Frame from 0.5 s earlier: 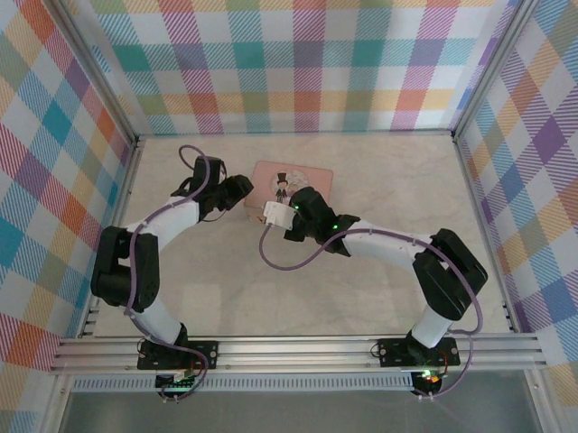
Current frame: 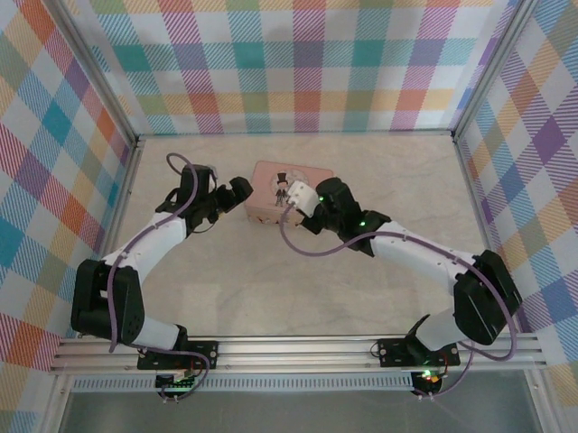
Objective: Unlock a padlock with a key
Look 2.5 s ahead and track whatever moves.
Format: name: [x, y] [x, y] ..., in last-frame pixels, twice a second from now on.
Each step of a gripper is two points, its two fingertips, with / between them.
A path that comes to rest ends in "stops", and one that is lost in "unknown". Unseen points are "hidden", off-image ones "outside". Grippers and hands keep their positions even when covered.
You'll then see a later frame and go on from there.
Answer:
robot's left gripper: [222, 201]/[246, 187] [213, 214]/[240, 202] [213, 223]/[239, 211] [212, 227]/[238, 215] [212, 226]/[238, 214] [185, 200]/[217, 191]
robot's right gripper: [301, 201]/[301, 200] [361, 206]/[362, 205] [374, 222]/[374, 222] [372, 225]/[373, 225] [367, 214]/[389, 215] [390, 198]/[423, 205]

